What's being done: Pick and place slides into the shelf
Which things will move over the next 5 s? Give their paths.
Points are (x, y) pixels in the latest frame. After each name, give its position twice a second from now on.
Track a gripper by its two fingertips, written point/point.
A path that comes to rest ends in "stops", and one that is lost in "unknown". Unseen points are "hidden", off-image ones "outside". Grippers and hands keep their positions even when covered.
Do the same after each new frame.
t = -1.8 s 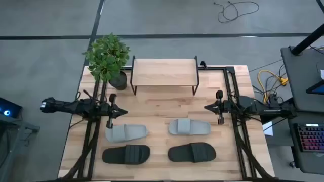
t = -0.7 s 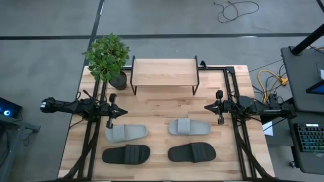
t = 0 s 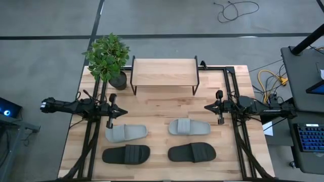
robot's left gripper: (129, 114)/(129, 114) (129, 114)/(129, 114) (129, 114)/(129, 114) (129, 114)/(129, 114) (129, 114)/(129, 114) (129, 114)/(129, 114) (129, 114)/(129, 114) (129, 114)/(129, 114) (128, 111)/(128, 111) (130, 106)/(130, 109) (130, 97)/(130, 104)
robot's right gripper: (204, 107)/(204, 107) (204, 107)/(204, 107) (204, 107)/(204, 107) (204, 107)/(204, 107) (204, 107)/(204, 107) (204, 107)/(204, 107) (204, 107)/(204, 107) (204, 107)/(204, 107) (208, 103)/(208, 103) (208, 104)/(207, 100) (192, 107)/(191, 103)

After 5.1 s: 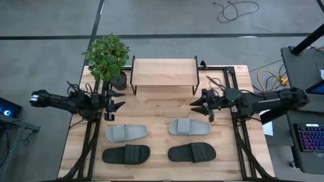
robot's right gripper: (189, 109)/(189, 105) (191, 118)/(192, 115) (196, 117)/(198, 116) (192, 121)/(194, 120) (188, 124)/(190, 123) (186, 122)/(188, 121) (185, 124)/(188, 123) (186, 127)/(188, 125) (185, 127)/(187, 126) (184, 128)/(186, 127) (185, 128)/(185, 128)

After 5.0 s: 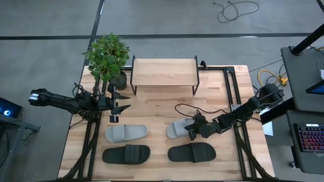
light gray slide sandal: (186, 127) (179, 124) (174, 115) (171, 100) (169, 93) (171, 89) (172, 87) (171, 87) (170, 87) (169, 85) (166, 85)
robot's left gripper: (132, 99)/(132, 105) (132, 99)/(132, 106) (132, 99)/(132, 106) (134, 100)/(134, 106) (137, 99)/(137, 105) (147, 98)/(147, 104) (149, 95)/(150, 101) (142, 94)/(143, 100) (143, 96)/(143, 102) (143, 103)/(142, 108) (147, 99)/(147, 105)
robot's right gripper: (185, 128)/(185, 128) (179, 126)/(179, 126) (174, 118)/(174, 118) (171, 107)/(171, 107) (169, 100)/(169, 100) (169, 95)/(169, 95) (169, 95)/(169, 95) (169, 95)/(169, 95) (169, 94)/(169, 94) (170, 90)/(170, 90) (162, 93)/(162, 93)

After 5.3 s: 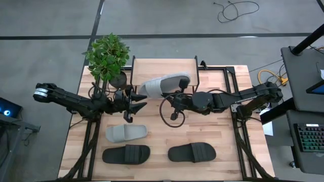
robot's left gripper: (147, 97)/(147, 102) (148, 96)/(148, 102) (148, 96)/(148, 101) (149, 96)/(149, 101) (148, 96)/(148, 101) (148, 95)/(149, 101) (148, 94)/(149, 100) (150, 95)/(151, 101) (150, 98)/(149, 103) (150, 95)/(150, 100) (150, 92)/(151, 97)
robot's right gripper: (162, 93)/(162, 93) (160, 97)/(160, 97) (160, 99)/(160, 99) (159, 100)/(159, 100) (160, 100)/(160, 100) (158, 102)/(158, 102) (158, 101)/(158, 101) (157, 103)/(157, 103) (159, 102)/(159, 102) stops

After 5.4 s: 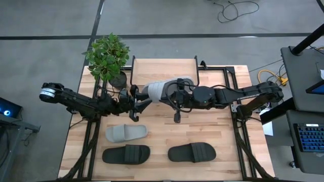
light gray slide sandal: (167, 89) (167, 90) (167, 88) (165, 85) (163, 82) (161, 80) (163, 84) (164, 87) stops
robot's left gripper: (152, 95)/(152, 100) (152, 97)/(152, 98) (151, 96)/(151, 96) (149, 89)/(149, 89) (148, 88)/(148, 88) (148, 88)/(148, 88) (150, 91)/(150, 91) stops
robot's right gripper: (159, 103)/(159, 103) (159, 104)/(159, 104) (161, 99)/(161, 98) (166, 94)/(166, 93) (180, 100)/(180, 98) (181, 105)/(182, 104) (175, 107)/(175, 106) (172, 96)/(171, 94) (173, 93)/(171, 91) (169, 95)/(168, 94) (164, 101)/(164, 99)

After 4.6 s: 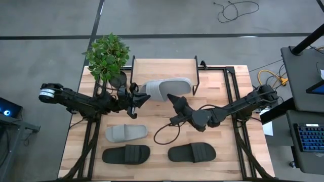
light gray slide sandal: (165, 88) (165, 87) (165, 87) (168, 85) (175, 79) (172, 82) (168, 81) (169, 82) (170, 85) (169, 90) (168, 93)
robot's left gripper: (150, 95)/(150, 95) (150, 93)/(150, 93) (150, 93)/(150, 93) (150, 92)/(150, 97) (145, 91)/(146, 101) (143, 95)/(145, 103) (144, 89)/(147, 96) (149, 91)/(151, 97) (150, 91)/(152, 96) (150, 91)/(152, 96) (153, 95)/(155, 100)
robot's right gripper: (169, 96)/(168, 94) (163, 101)/(163, 98) (162, 97)/(162, 97) (163, 94)/(163, 94) (172, 89)/(172, 89) (173, 88)/(173, 88) (169, 86)/(169, 86) (170, 87)/(170, 87) (171, 89)/(171, 89) (170, 97)/(170, 97) (170, 96)/(170, 96)

